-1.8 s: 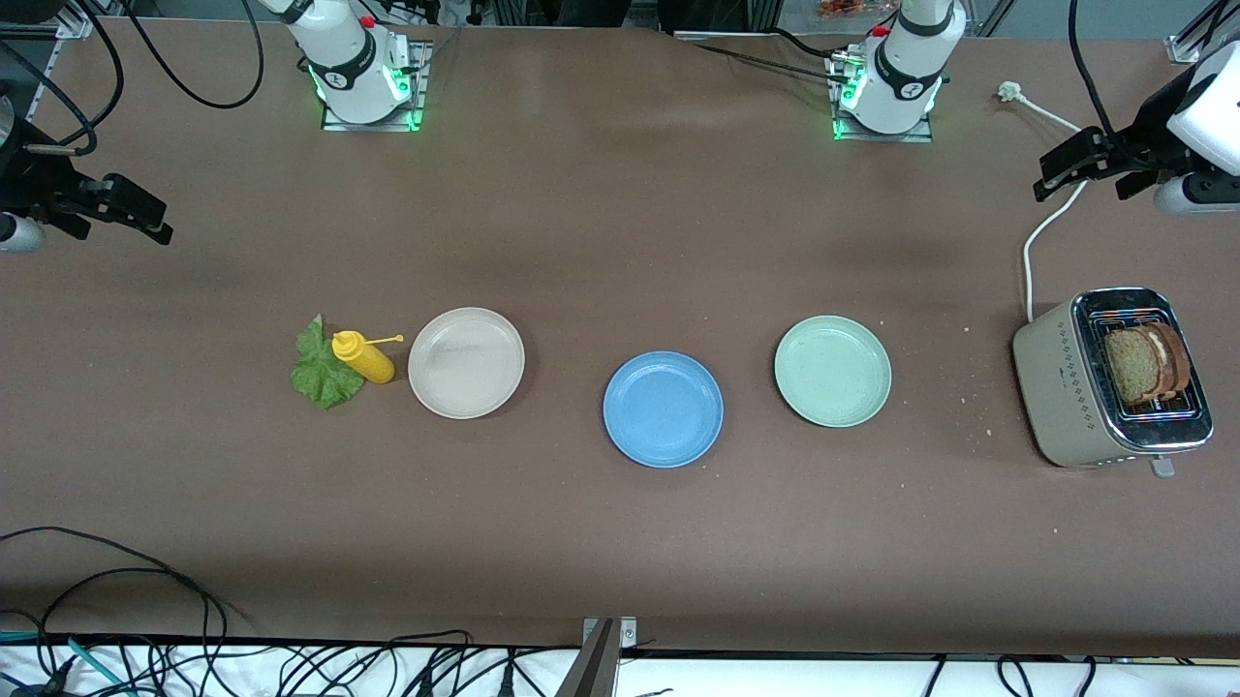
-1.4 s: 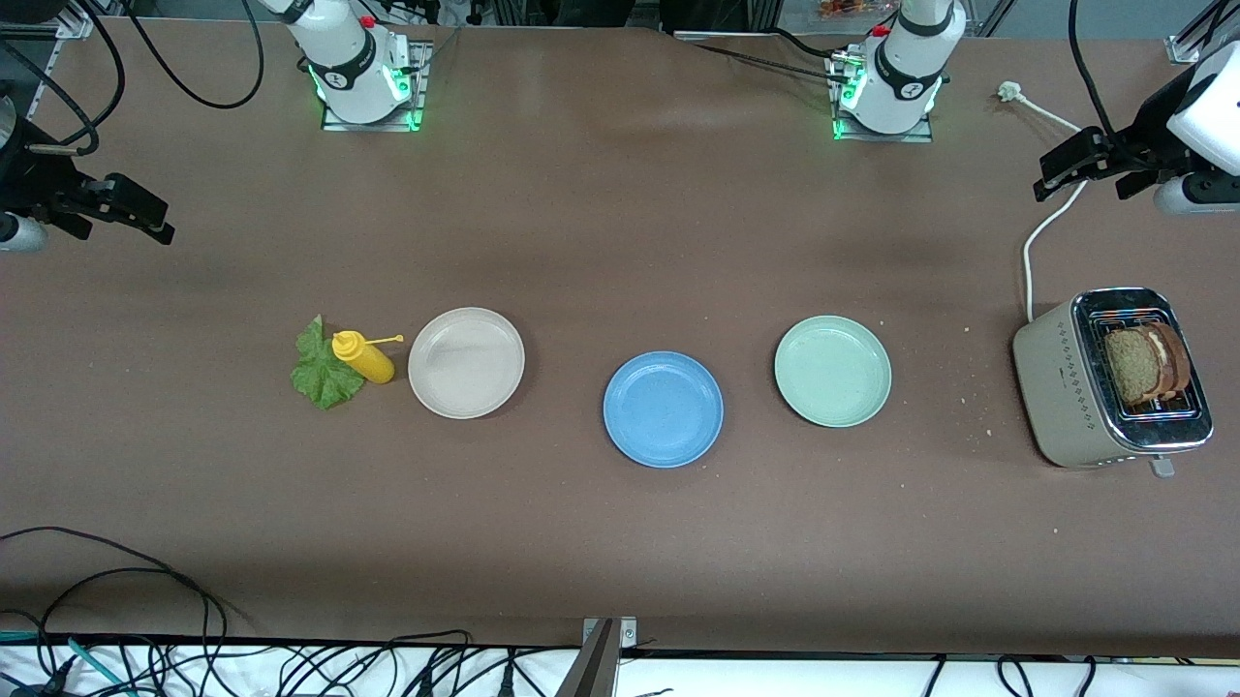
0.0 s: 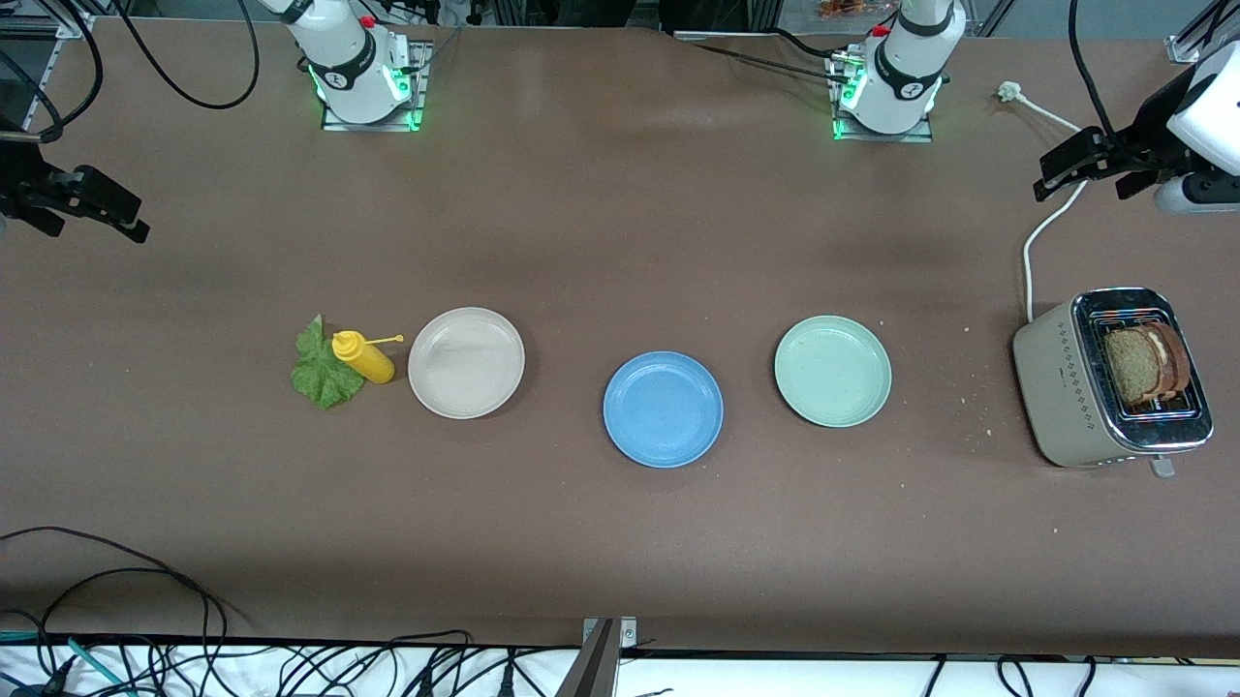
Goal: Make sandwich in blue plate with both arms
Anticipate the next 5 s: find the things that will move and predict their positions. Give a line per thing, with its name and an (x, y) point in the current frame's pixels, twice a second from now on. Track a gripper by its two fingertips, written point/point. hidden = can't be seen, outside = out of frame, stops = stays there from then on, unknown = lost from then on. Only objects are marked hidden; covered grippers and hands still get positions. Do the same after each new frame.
robot's left gripper: (1039, 193)/(1115, 191) (1039, 193)/(1115, 191) (1039, 193)/(1115, 191) (1039, 193)/(1115, 191) (1039, 193)/(1115, 191) (1039, 193)/(1115, 191) (1047, 195)/(1125, 192) (1073, 229)/(1150, 219) (1108, 290)/(1184, 280) (1098, 347)/(1167, 343) (1096, 350)/(1164, 347)
robot's right gripper: (63, 230)/(142, 236) (64, 228)/(143, 234) (65, 209)/(147, 213) (70, 209)/(152, 212) stops

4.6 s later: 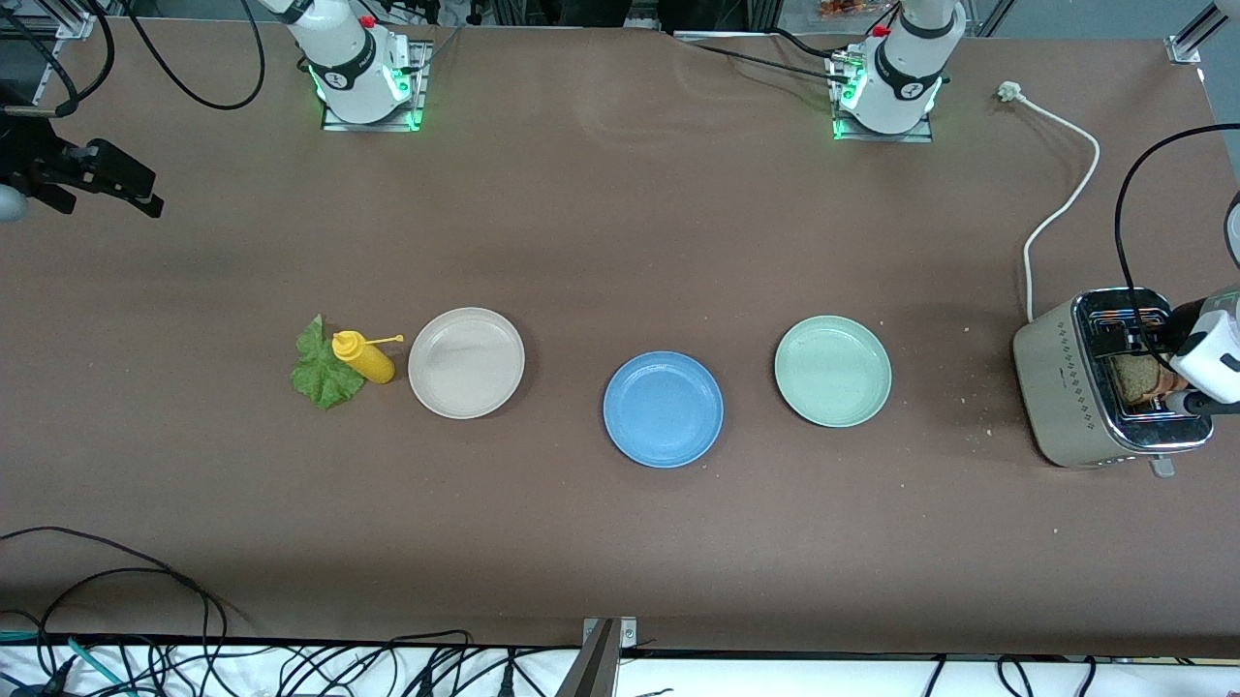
bread slice: (1135, 366) (1135, 366) (1135, 366) (1135, 366) (1138, 364) (1155, 361) (1190, 334) (1135, 341) (966, 349) (807, 341) (697, 355)
robot's left gripper: (1096, 349)/(1165, 346) (1098, 351)/(1166, 348) (1103, 352)/(1169, 350) (1101, 353)/(1160, 351) (1122, 354)/(1136, 354) (1174, 345)/(1181, 346) (1224, 302)/(1231, 303) (1176, 311)/(1183, 312) (987, 329)/(992, 330) (812, 314)/(816, 315) (710, 347)/(714, 348)

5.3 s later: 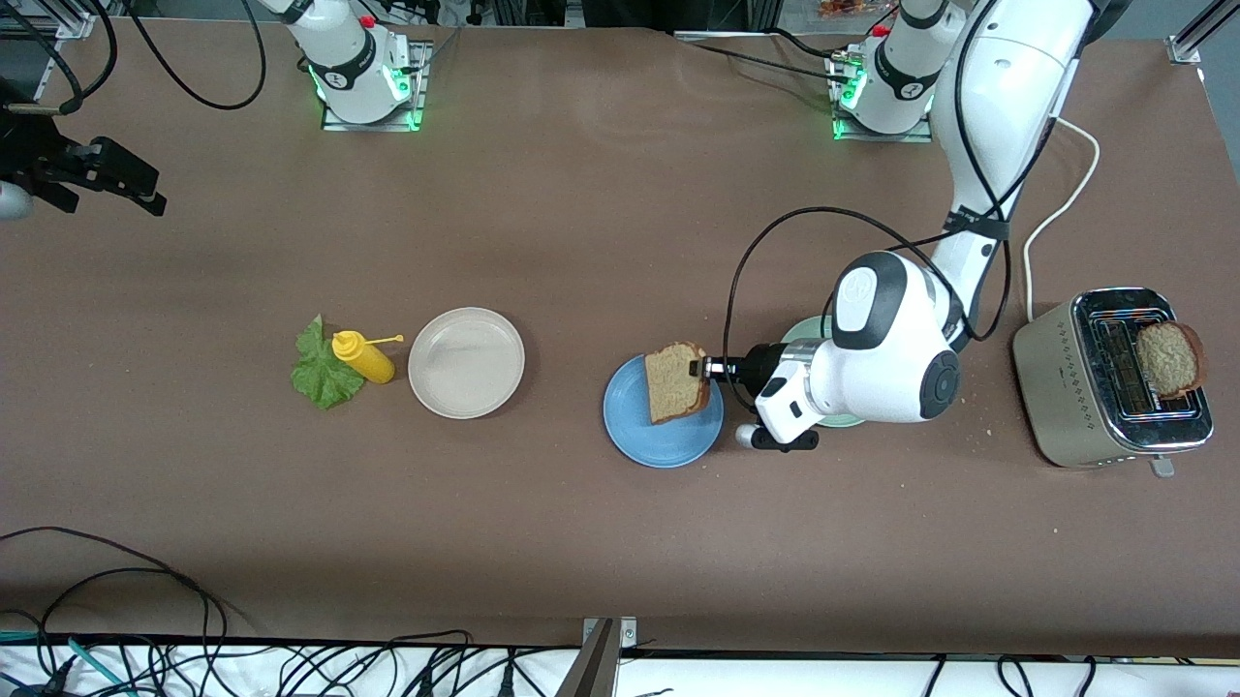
bread slice: (674, 381) (653, 395) (651, 399) (665, 404) stops
green lettuce leaf: (324, 368) (324, 368) (324, 368) (324, 368) (324, 368) (324, 368) (324, 368) (324, 368) (323, 371) (307, 372) (277, 370)
robot's left gripper: (691, 366)/(694, 367) (665, 381)/(669, 381) (660, 382)/(666, 383) (654, 385)/(690, 388) (731, 428)/(770, 423) (746, 398)/(790, 399) (922, 331)/(979, 334) (1024, 217)/(1105, 217) (1070, 199)/(1155, 194) stops
robot's right gripper: (77, 205)/(158, 208) (76, 205)/(158, 208) (76, 205)/(157, 208) (76, 201)/(157, 205) (96, 212)/(174, 215) (150, 256)/(220, 259) (212, 316)/(272, 312) (258, 341)/(311, 337) (292, 353)/(338, 348) (308, 358)/(324, 356) (291, 357)/(296, 357)

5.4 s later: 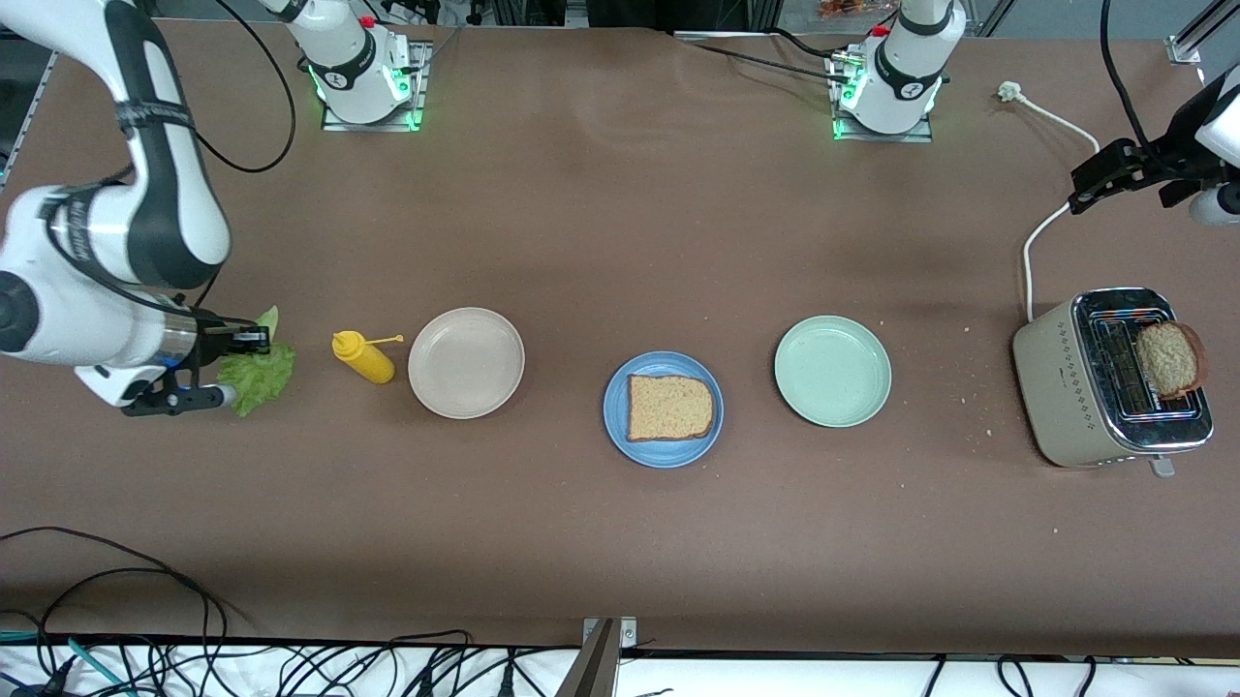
green lettuce leaf: (256, 368) (352, 352) (464, 347) (586, 368) (634, 396) (647, 405) (661, 414) stops
robot's right gripper: (258, 349)/(264, 349) (304, 330)/(310, 330) (480, 323)/(487, 324) (598, 350)/(603, 353) (655, 387)/(659, 390) (653, 381)/(673, 397) (608, 346)/(653, 372) (486, 328)/(547, 339) (332, 337)/(398, 322) (234, 304)/(297, 282) (236, 326)/(277, 289)

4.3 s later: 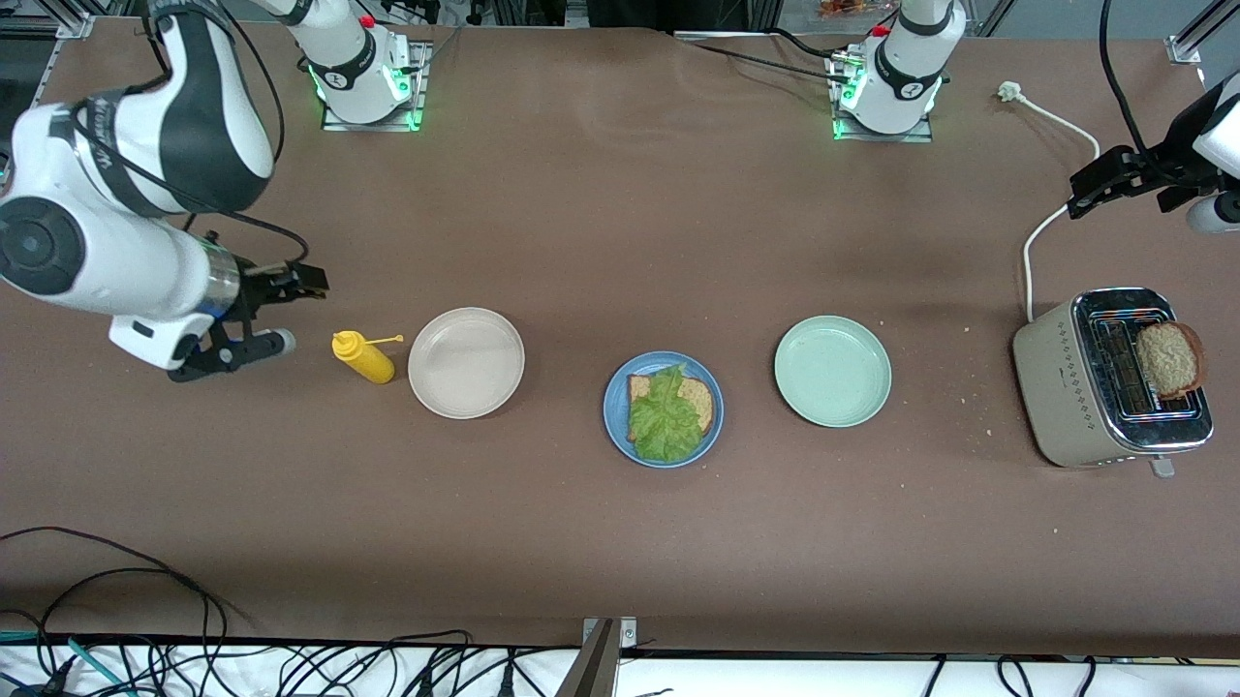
yellow mustard bottle: (362, 356) (362, 356) (362, 356) (362, 356) (362, 356) (364, 356) (366, 355) (368, 364) (371, 377) (417, 379) (470, 371)
robot's right gripper: (255, 313)/(319, 295) (227, 319)/(275, 286) (262, 346)/(287, 302) (309, 368)/(322, 317) (341, 370)/(348, 318) (346, 378)/(354, 326) (369, 368)/(372, 341) (371, 368)/(372, 359) (374, 381)/(374, 373) (432, 386)/(434, 378) (470, 382)/(473, 374)

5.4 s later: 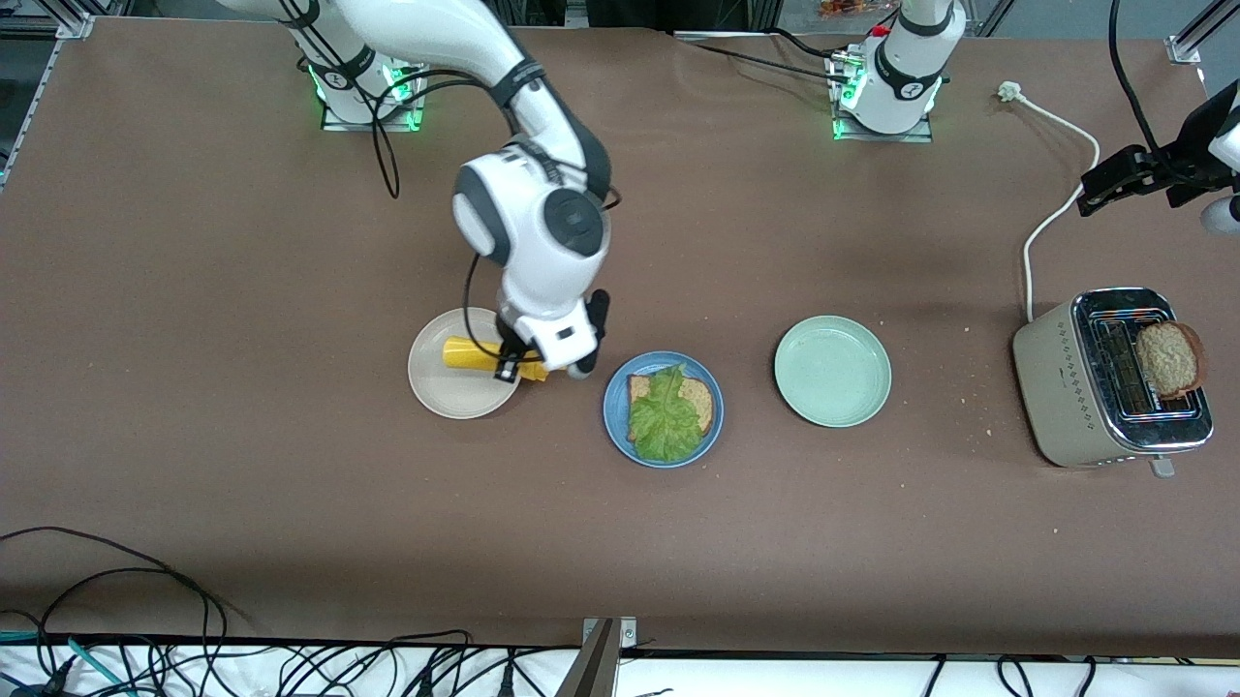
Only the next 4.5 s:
yellow mustard bottle: (494, 358) (524, 353) (511, 358) (499, 363) (457, 364) (387, 359) (326, 352) (336, 346) (356, 342) (353, 341)
robot's left gripper: (1083, 207)/(1166, 199) (1086, 207)/(1168, 199) (1089, 207)/(1171, 199) (1104, 224)/(1181, 212) (1099, 236)/(1175, 223) (1115, 238)/(1186, 222) (1080, 238)/(1153, 226) (1102, 282)/(1182, 270) (1170, 343)/outside (1145, 349)/(1212, 349)
robot's right gripper: (501, 369)/(504, 361) (530, 365)/(532, 358) (535, 374)/(536, 367) (525, 375)/(527, 368) (469, 380)/(473, 371) (402, 372)/(404, 362) (329, 356)/(328, 346) (345, 347)/(342, 339) (363, 344)/(360, 335) (362, 359)/(351, 323)

